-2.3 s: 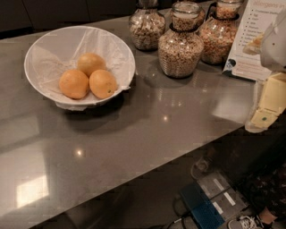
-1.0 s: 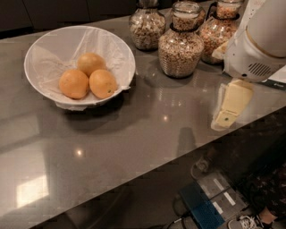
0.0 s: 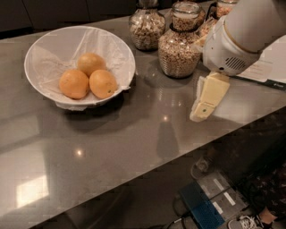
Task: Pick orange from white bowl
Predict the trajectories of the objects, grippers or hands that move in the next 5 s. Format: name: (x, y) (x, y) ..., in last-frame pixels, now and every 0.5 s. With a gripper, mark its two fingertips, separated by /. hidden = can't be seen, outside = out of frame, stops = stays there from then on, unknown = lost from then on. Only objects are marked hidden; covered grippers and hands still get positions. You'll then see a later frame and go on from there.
robot gripper with yellow fingers: (194, 119)/(193, 47) (175, 107)/(179, 41) (156, 96)/(164, 34) (147, 92)/(158, 33) (126, 90)/(139, 35) (108, 88)/(121, 38) (103, 90)/(120, 45) (102, 91)/(119, 47) (99, 92)/(115, 48) (95, 92)/(112, 50) (91, 92)/(107, 52)

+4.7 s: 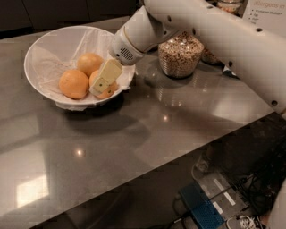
orange with green stem spot: (103, 84) (103, 84) (103, 84) (103, 84) (103, 84) (103, 84) (103, 84) (103, 84) (102, 85) (102, 82) (109, 67)
robot gripper with yellow fingers: (93, 92)/(110, 51) (92, 90)/(106, 55) (92, 91)/(106, 56) (91, 94)/(107, 54) (91, 95)/(107, 55) (90, 98)/(105, 59) (89, 99)/(104, 63) (90, 99)/(104, 65) (91, 98)/(103, 66) (91, 95)/(103, 64) (99, 81)/(111, 51)

